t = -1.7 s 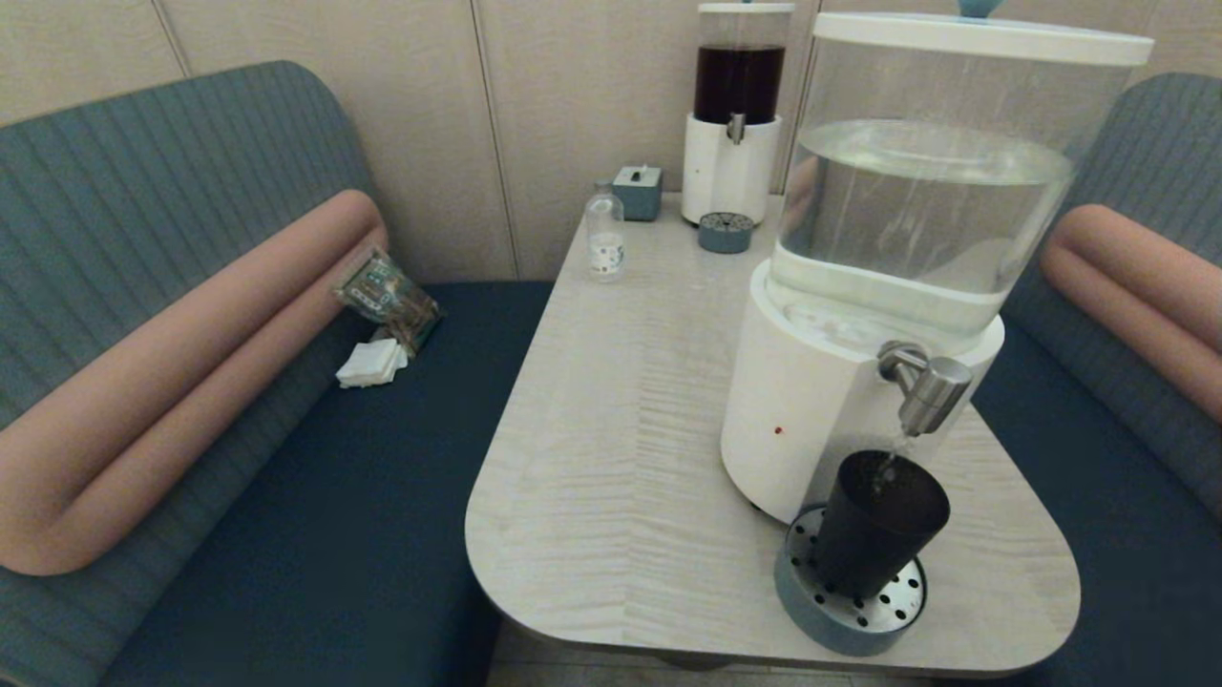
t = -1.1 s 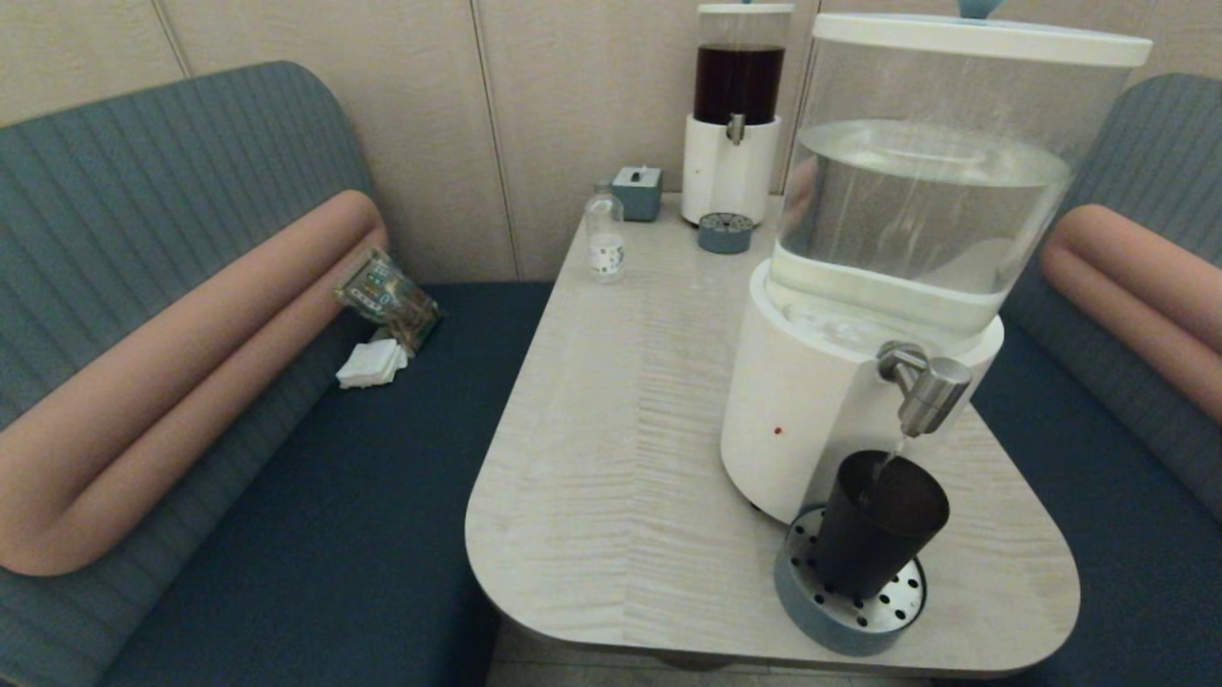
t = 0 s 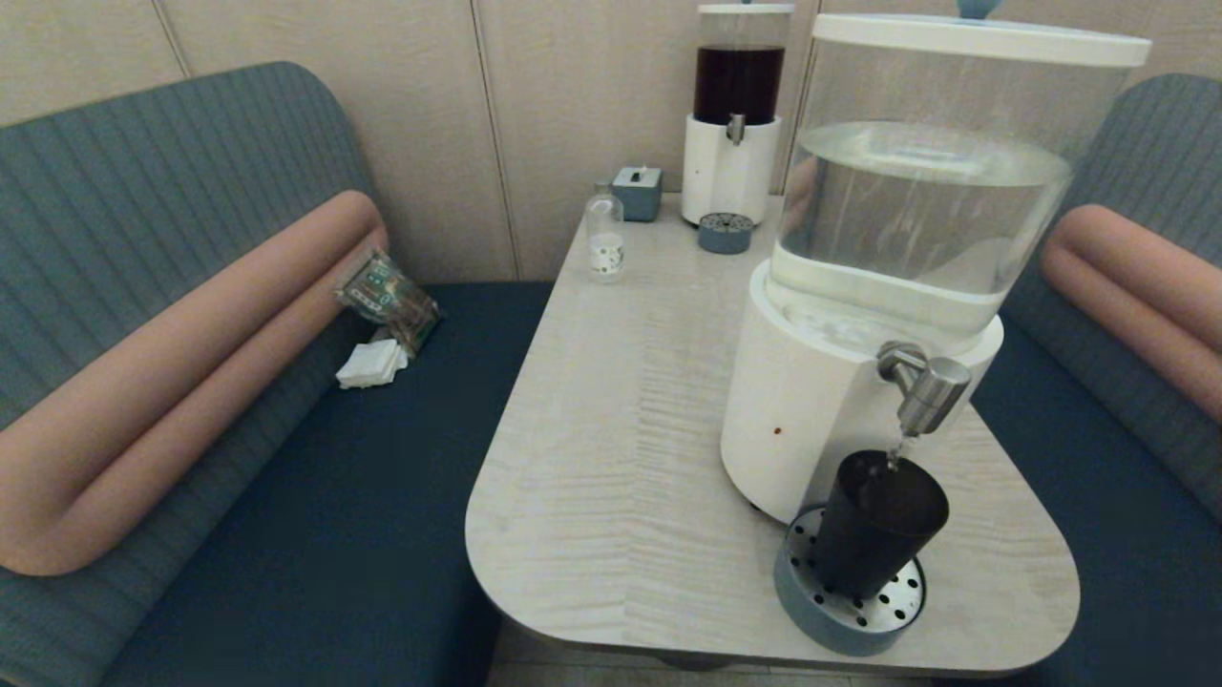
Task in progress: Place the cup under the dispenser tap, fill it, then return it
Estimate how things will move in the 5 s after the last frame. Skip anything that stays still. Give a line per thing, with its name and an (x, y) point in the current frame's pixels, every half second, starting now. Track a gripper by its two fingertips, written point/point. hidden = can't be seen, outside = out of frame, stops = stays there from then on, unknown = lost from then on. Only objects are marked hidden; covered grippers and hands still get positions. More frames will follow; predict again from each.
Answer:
robot's left gripper: outside outside outside (443, 193)/(444, 193) (640, 282)/(641, 284) (724, 333)/(725, 335) (865, 358)/(866, 361) (897, 376)/(898, 379) (904, 370)/(906, 372) (896, 352)/(897, 355) (897, 339)/(899, 341)

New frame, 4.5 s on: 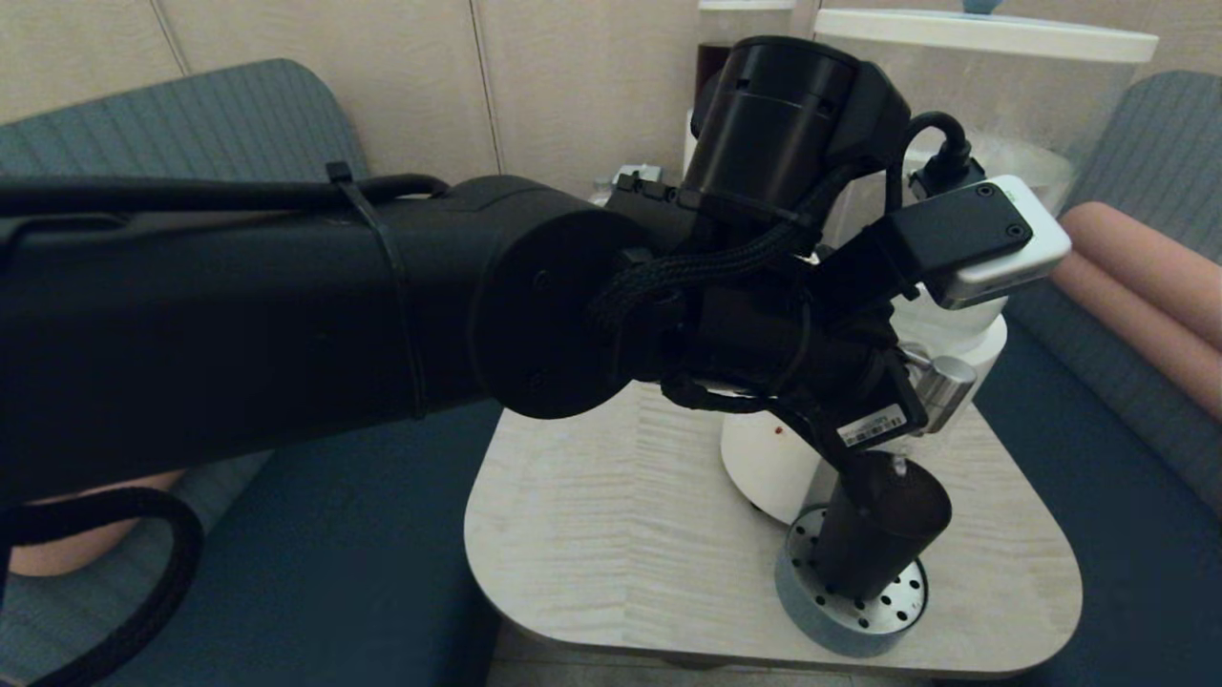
robot's left gripper: (896, 352)/(897, 354) (898, 338)/(899, 340) (898, 341)/(900, 344) (908, 334)/(909, 336) (910, 337)/(911, 340) (880, 323)/(881, 326) (721, 301)/(722, 303) (601, 410)/(603, 412) (608, 494)/(609, 496) (673, 511)/(684, 541) (741, 474)/(780, 558)

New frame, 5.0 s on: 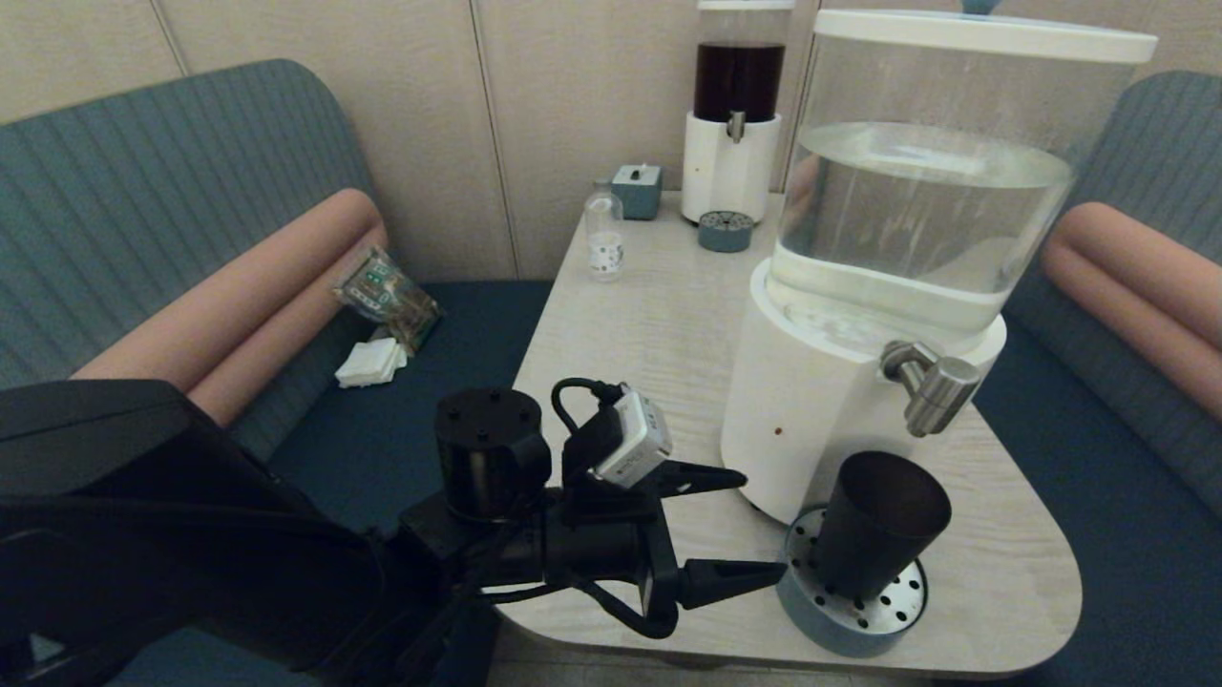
black plastic cup: (880, 525) (880, 525) (880, 525) (880, 525) (880, 525) (880, 525) (880, 524) (878, 517) (871, 526) (853, 512) (795, 472)
robot's left gripper: (741, 474)/(780, 558) (765, 464)/(817, 562) (788, 471)/(843, 573) (805, 467)/(862, 565) (827, 462)/(887, 559) (831, 459)/(895, 553) (836, 461)/(900, 555) (852, 469)/(896, 528) (858, 483)/(898, 538) (843, 467)/(889, 523) (787, 440)/(832, 491)

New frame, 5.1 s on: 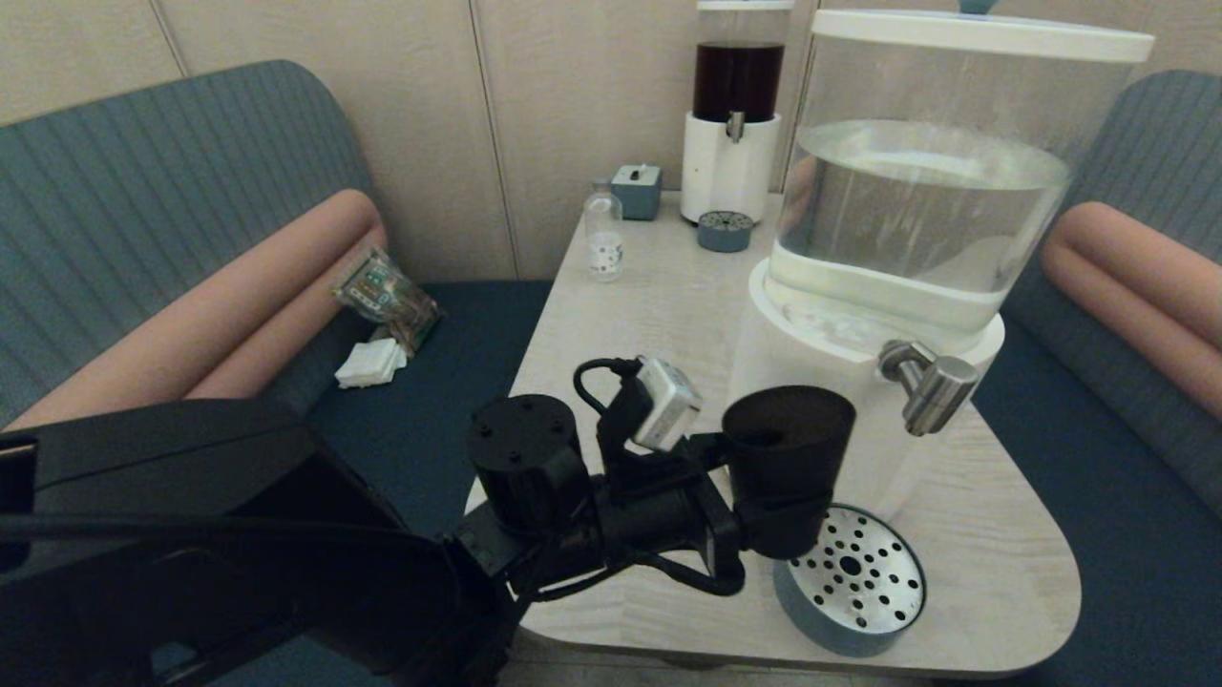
black plastic cup: (785, 466) (634, 357) (556, 332) (554, 349) (558, 363) (559, 367) (561, 372) stops
robot's left gripper: (770, 428)/(814, 476) (629, 331)/(663, 355) (551, 315)/(581, 330) (550, 334)/(578, 348) (553, 346)/(580, 360) (554, 351)/(581, 365) (549, 347)/(589, 367) (545, 350)/(591, 374) (519, 376)/(572, 403) (464, 379)/(513, 406) (352, 361)/(354, 362)

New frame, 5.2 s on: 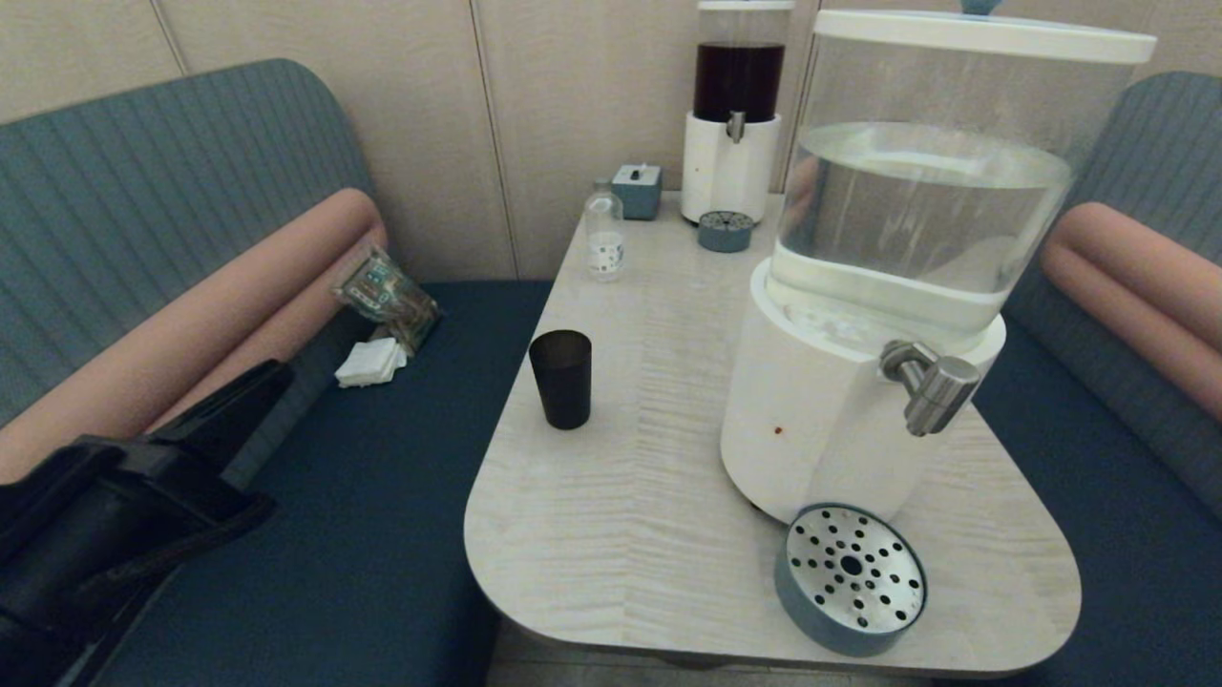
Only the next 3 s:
robot's left gripper: (272, 364)/(274, 364) (0, 425)/(2, 425) outside outside outside stops

